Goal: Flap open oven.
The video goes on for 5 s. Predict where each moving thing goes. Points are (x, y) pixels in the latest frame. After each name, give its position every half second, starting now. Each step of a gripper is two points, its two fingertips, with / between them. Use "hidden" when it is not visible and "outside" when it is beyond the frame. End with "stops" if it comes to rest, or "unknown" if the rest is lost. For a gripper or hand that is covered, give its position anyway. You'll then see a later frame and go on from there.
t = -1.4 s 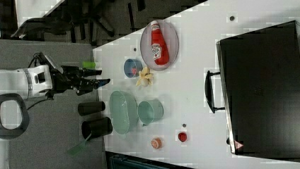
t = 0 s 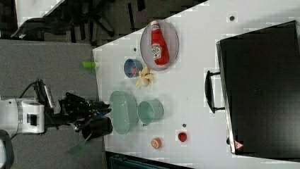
oven door with black handle: (219, 92) (219, 92) (219, 92) (219, 92) (219, 92) (219, 92) (218, 91) (216, 91) (215, 91) (212, 90) (212, 90)
black robot gripper: (109, 106)/(112, 110) (127, 105)/(130, 109) (163, 102)/(170, 104) (200, 99)/(209, 98) (210, 95)/(221, 94) (211, 94)/(221, 92) (209, 93)/(218, 92) (207, 93)/(215, 92) (204, 94)/(210, 93) (200, 95)/(205, 95) (199, 96)/(203, 96)

